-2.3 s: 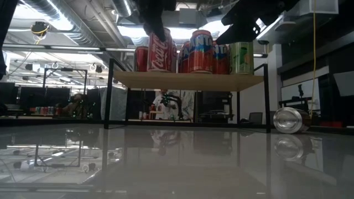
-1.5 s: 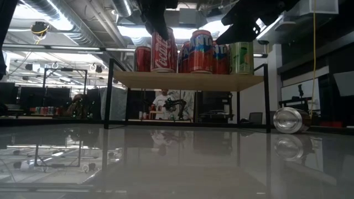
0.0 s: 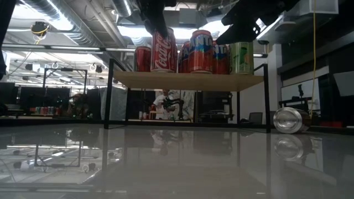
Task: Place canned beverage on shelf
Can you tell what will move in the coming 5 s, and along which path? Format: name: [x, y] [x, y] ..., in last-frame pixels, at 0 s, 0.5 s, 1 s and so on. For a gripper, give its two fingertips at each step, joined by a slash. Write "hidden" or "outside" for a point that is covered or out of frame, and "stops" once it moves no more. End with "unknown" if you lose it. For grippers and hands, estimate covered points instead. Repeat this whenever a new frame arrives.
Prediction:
red Coca-Cola can with white lettering: [163, 50] [163, 50] [163, 50] [168, 51] [171, 51] stops
robot's left gripper: [166, 45]/[166, 36] [162, 35]/[163, 26] [141, 32]/[141, 19] [151, 50]/[150, 39] [155, 50]/[156, 39] [141, 37]/[136, 20] [136, 61]/[128, 40] [141, 54]/[129, 27] [140, 50]/[123, 26] [142, 50]/[128, 30] [144, 48]/[131, 27]
robot's right gripper: [220, 25]/[216, 44] [221, 25]/[216, 44] [221, 25]/[216, 44] [221, 25]/[216, 44] [221, 25]/[216, 44] [239, 14]/[232, 35] [268, 15]/[271, 44] [288, 44]/[311, 62] [285, 46]/[309, 62] [293, 62]/[323, 75] [290, 75]/[319, 88]

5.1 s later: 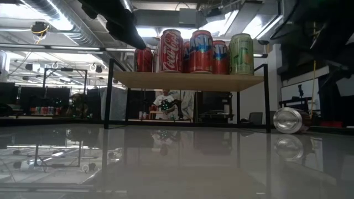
red soda can with black lettering: [292, 121] [292, 121] [292, 121] [294, 121] [298, 121] [301, 121] [310, 120] [320, 116] [320, 110] [311, 89] [297, 56]
robot's right gripper: [288, 80]/[317, 92] [283, 95]/[310, 108] [285, 105]/[313, 119] [284, 114]/[313, 126] [284, 120]/[314, 132] [288, 125]/[317, 135] [295, 126]/[323, 133] [296, 124]/[324, 128] [300, 123]/[328, 129] [291, 104]/[315, 114] [286, 79]/[304, 96]

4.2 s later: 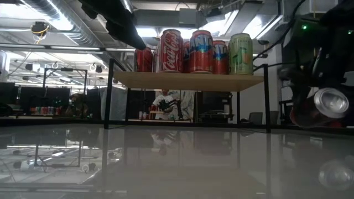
red soda can with black lettering: [319, 108] [305, 76] [291, 43] [265, 34] [236, 31] [207, 28] [201, 40] [201, 57] [207, 71] [206, 69] [206, 69]
robot's left gripper: [144, 48]/[131, 27] [144, 48]/[131, 27] [146, 47]/[133, 25] [148, 42]/[149, 8] [154, 40]/[164, 12] [159, 62]/[172, 44] [160, 61]/[173, 42] [160, 61]/[173, 42] [163, 58]/[177, 35] [182, 31]/[199, 0] [183, 34]/[202, 7]
robot's right gripper: [297, 117]/[324, 124] [289, 95]/[311, 108] [272, 50]/[283, 73] outside/[258, 30] [224, 3]/[221, 38] outside/[180, 28] [171, 27]/[178, 46] [177, 55]/[183, 66] [184, 74]/[191, 78] [182, 71]/[192, 77] [182, 68]/[193, 74]

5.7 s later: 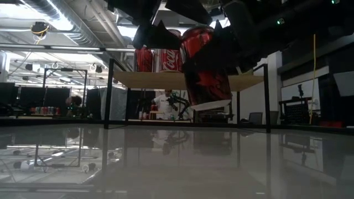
red soda can with black lettering: [205, 68] [205, 66] [204, 66] [204, 66] [202, 61] [176, 41] [148, 23] [141, 34] [140, 53] [138, 54] [137, 54]
robot's left gripper: [189, 46]/[210, 22] [192, 45]/[213, 19] [196, 55]/[218, 32] [198, 55]/[217, 37] [198, 48]/[214, 30] [178, 13]/outside [145, 6]/outside [142, 31]/[147, 24] [140, 49]/[146, 43] [139, 51]/[146, 45] [137, 52]/[146, 46]
robot's right gripper: [182, 69]/[193, 75] [182, 67]/[193, 75] [180, 63]/[193, 74] [180, 65]/[193, 75] [180, 63]/[193, 74] [207, 45]/[212, 57] [212, 35]/[216, 50] [215, 32]/[215, 50] stops

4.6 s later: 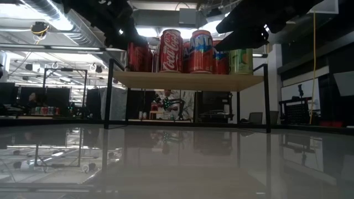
robot's left gripper: [138, 52]/[146, 46] [137, 52]/[146, 46] [133, 32]/[141, 22] [121, 3]/outside outside [90, 28]/[86, 23] [94, 43]/[91, 39] [94, 47]/[92, 44] stops
robot's right gripper: [215, 33]/[215, 50] [215, 33]/[216, 50] [215, 33]/[216, 50] outside/[220, 16] outside [278, 4]/[273, 11] [296, 23]/[290, 30] [296, 34]/[291, 40] [292, 28]/[286, 34] [281, 40]/[278, 43] [278, 53]/[274, 56]

